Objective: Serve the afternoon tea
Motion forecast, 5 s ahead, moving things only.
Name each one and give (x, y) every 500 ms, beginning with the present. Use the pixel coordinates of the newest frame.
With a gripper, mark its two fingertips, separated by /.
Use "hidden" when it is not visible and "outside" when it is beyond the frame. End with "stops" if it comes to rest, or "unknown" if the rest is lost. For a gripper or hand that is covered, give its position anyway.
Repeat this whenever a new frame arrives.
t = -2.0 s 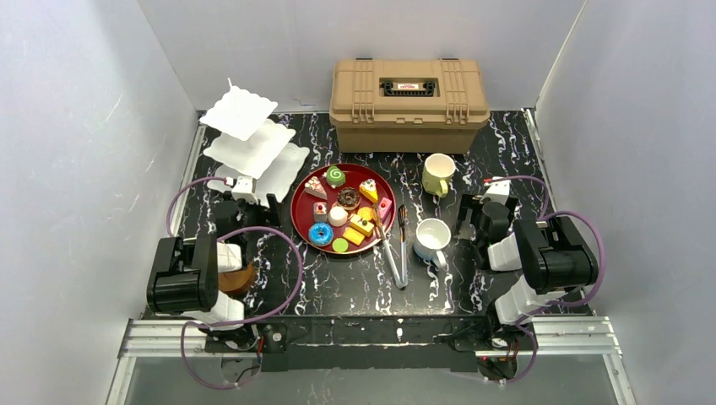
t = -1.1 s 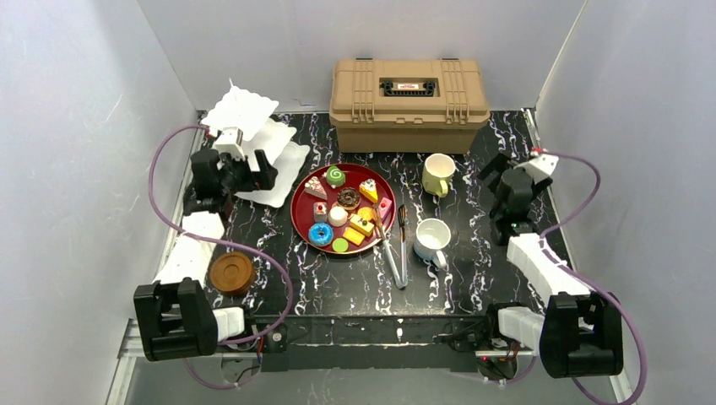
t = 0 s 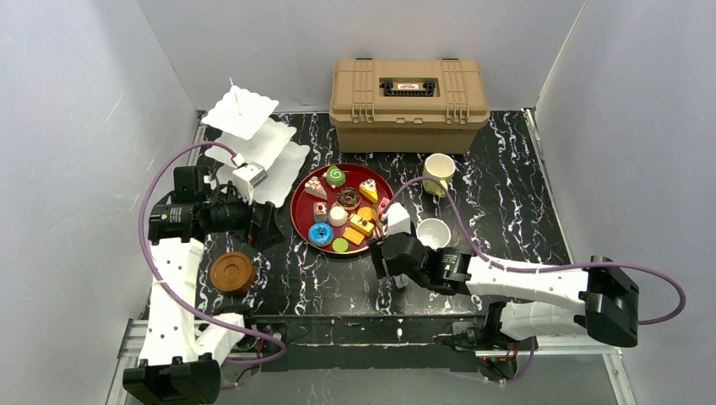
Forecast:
metal serving tongs: (394, 246) (394, 246) (395, 246) (395, 247) (393, 248) (387, 241) (362, 208) (337, 225) (326, 241) (325, 242) (329, 236)
robot's left gripper: (261, 222)/(286, 238) (268, 227)/(290, 246) (269, 222)/(291, 244) (270, 220)/(291, 243) (275, 221)/(294, 246) (291, 221)/(302, 253) (305, 215)/(305, 259) (304, 221)/(300, 262) (302, 244)/(299, 263) (302, 253)/(300, 262) (309, 262)/(308, 264)
robot's right gripper: (373, 259)/(395, 248) (374, 257)/(391, 250) (374, 262)/(389, 255) (374, 253)/(391, 246) (383, 263)/(395, 258) (394, 265)/(394, 265) (377, 238)/(377, 238) (348, 260)/(348, 260) (340, 266)/(340, 266) (337, 270)/(337, 270) (337, 274)/(342, 256)

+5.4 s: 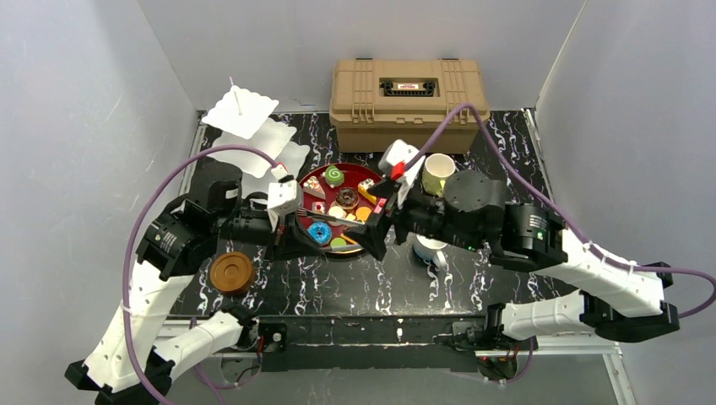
metal serving tongs: (332, 230) (341, 208) (349, 186) (351, 177) (351, 171) (355, 175) (360, 182) (378, 279) (337, 346) (326, 364) (324, 364)
robot's left gripper: (322, 250)/(322, 252) (324, 221)/(324, 223) (328, 204)/(329, 205) (329, 193)/(330, 194) (330, 188)/(330, 189) (330, 189)/(330, 190) (329, 184)/(330, 193) (312, 169)/(323, 195) (307, 195)/(320, 221) (299, 184)/(317, 207) (298, 184)/(317, 207)
robot's right gripper: (343, 229)/(365, 191) (363, 168)/(384, 145) (384, 164)/(385, 140) (385, 170)/(385, 142) (348, 181)/(351, 155) (348, 176)/(350, 155) (350, 178)/(351, 159) (358, 154)/(358, 154) (348, 275)/(360, 260) (334, 326)/(345, 307) (325, 331)/(337, 309)

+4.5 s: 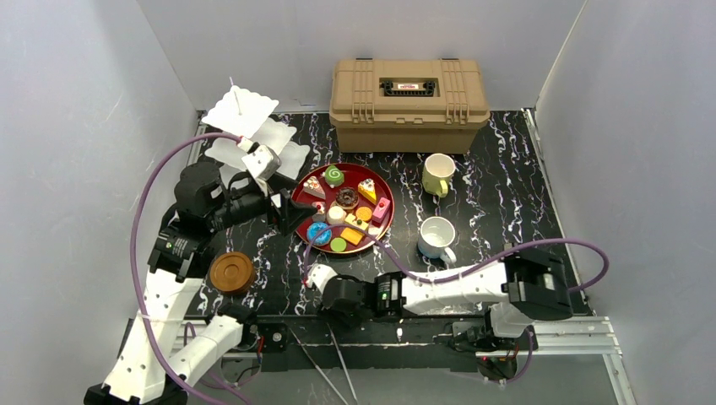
metal serving tongs: (326, 364) (324, 364) (323, 365) (335, 330) (346, 295) (349, 278) (346, 275) (351, 232) (362, 155) (353, 117) (349, 109)
robot's left gripper: (299, 184)/(317, 207) (298, 184)/(317, 207) (297, 182)/(316, 206) (297, 183)/(316, 210) (308, 219)/(315, 250) (313, 242)/(314, 260) (315, 249)/(315, 251) (322, 229)/(322, 230) (329, 129)/(329, 130) (301, 93)/(302, 94) (287, 81)/(287, 82)
robot's right gripper: (335, 326)/(346, 306) (326, 331)/(337, 309) (323, 346)/(333, 325) (335, 320)/(335, 320) (342, 258)/(342, 258) (325, 252)/(325, 252) (324, 253)/(324, 253) (317, 245)/(332, 213) (388, 168)/(419, 140) (365, 165)/(394, 146) (367, 101)/(378, 92)

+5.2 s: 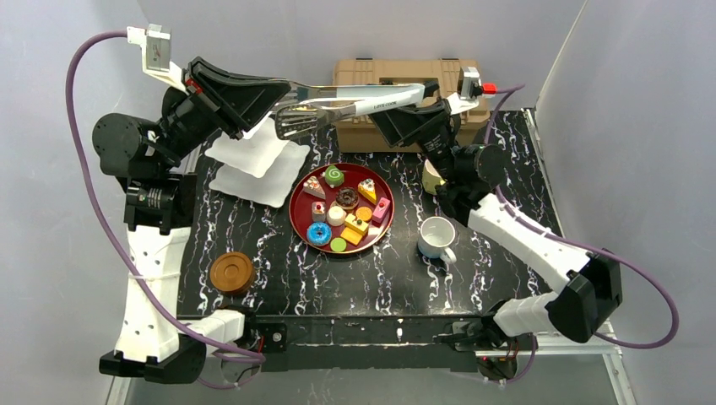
metal serving tongs: (348, 105) (349, 100) (348, 123) (348, 147) (329, 173) (310, 191) (301, 197) (304, 199) (305, 198) (309, 197) (320, 197)
robot's left gripper: (286, 80)/(287, 80) (290, 94)/(291, 95) (297, 132)/(297, 133) (298, 144)/(309, 178) (308, 158)/(311, 188) (314, 185)/(315, 191) (314, 195)/(314, 197) (316, 193)/(316, 195) (317, 197)/(317, 199) (317, 198)/(317, 200) (313, 180)/(317, 212)
robot's right gripper: (364, 99)/(366, 85) (367, 94)/(363, 83) (362, 88)/(362, 88) (355, 110)/(355, 110) (319, 145)/(319, 145) (298, 152)/(298, 152) (327, 167)/(327, 143) (330, 184)/(320, 156) (305, 197)/(296, 170) (299, 187)/(297, 175) (306, 191)/(304, 180)

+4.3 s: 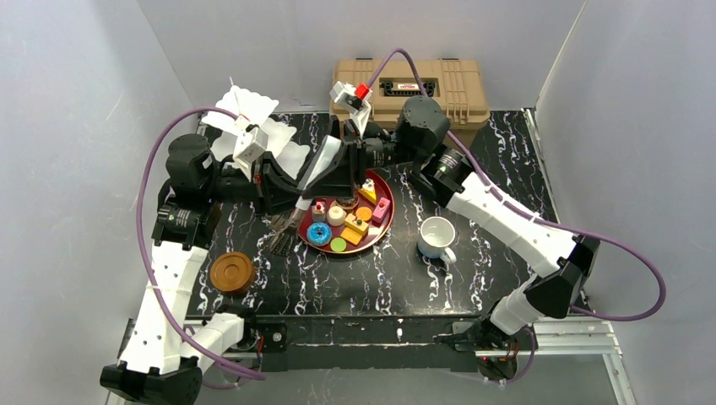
metal serving tongs: (304, 197) (315, 197) (326, 197) (324, 183) (315, 167) (314, 166) (313, 170) (316, 181) (317, 192) (318, 190) (331, 181)
robot's left gripper: (317, 198)/(317, 200) (316, 189)/(317, 206) (301, 167)/(312, 205) (300, 173)/(314, 214) (308, 176)/(325, 209) (301, 167)/(320, 197) (282, 149)/(311, 180) (294, 169)/(313, 193) (302, 179)/(308, 187) (300, 179)/(311, 197) (291, 144)/(320, 177)
robot's right gripper: (301, 192)/(297, 177) (299, 187)/(297, 177) (320, 194)/(320, 182) (322, 175)/(327, 164) (296, 166)/(306, 155) (294, 164)/(305, 154) (285, 182)/(295, 171) (286, 187)/(295, 176) (285, 188)/(300, 174) (292, 179)/(298, 174) (334, 167)/(342, 163)

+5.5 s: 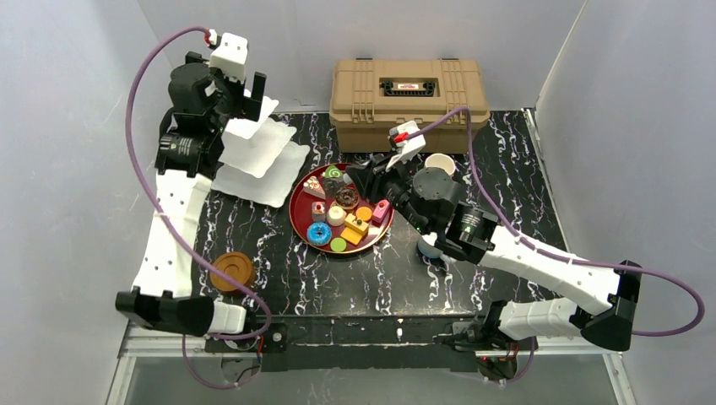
metal serving tongs: (345, 180) (350, 186) (359, 195) (367, 202) (373, 206) (376, 207) (377, 207) (379, 206) (392, 201) stops
white three-tier cake stand: (253, 147) (253, 147) (251, 150) (243, 163) (242, 169) (245, 170) (243, 170) (242, 170) (234, 169) stops
robot's left gripper: (214, 79)/(255, 91) (216, 75)/(251, 84) (233, 83)/(235, 84) (236, 99)/(238, 100) (243, 117)/(245, 118) (231, 125)/(261, 141) (213, 120)/(249, 135) (208, 102)/(248, 116) (287, 169)/(302, 205) (292, 208)/(295, 233) (291, 202)/(293, 226)
robot's right gripper: (348, 166)/(356, 163) (351, 172)/(360, 169) (354, 179)/(362, 175) (361, 192)/(369, 188) (370, 189)/(379, 186) (372, 190)/(380, 186) (371, 190)/(380, 186) (373, 189)/(381, 186) (386, 184)/(395, 181) (392, 184)/(401, 181) (393, 184)/(402, 181)

